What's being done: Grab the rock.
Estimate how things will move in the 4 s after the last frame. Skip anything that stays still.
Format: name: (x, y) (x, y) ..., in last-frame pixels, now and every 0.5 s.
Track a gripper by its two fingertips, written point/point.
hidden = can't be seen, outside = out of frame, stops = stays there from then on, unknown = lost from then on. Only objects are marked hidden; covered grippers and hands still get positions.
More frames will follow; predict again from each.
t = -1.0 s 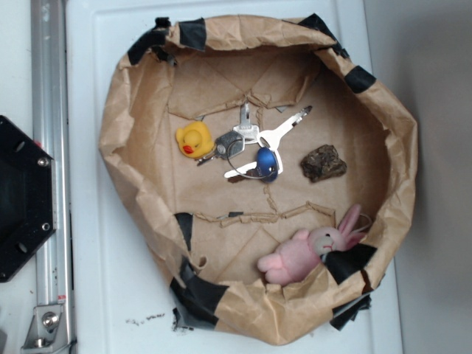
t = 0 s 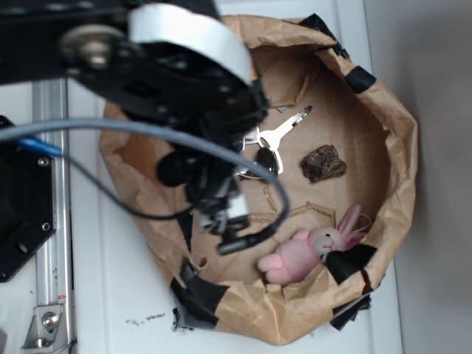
robot's right gripper: (211, 120)/(232, 208) (283, 123)/(305, 193) (327, 132)/(344, 187) (316, 149)/(326, 187) (314, 157)/(319, 183) (330, 142)/(337, 184) (307, 146)/(300, 216) (300, 151)/(293, 215) (313, 150)/(307, 199)

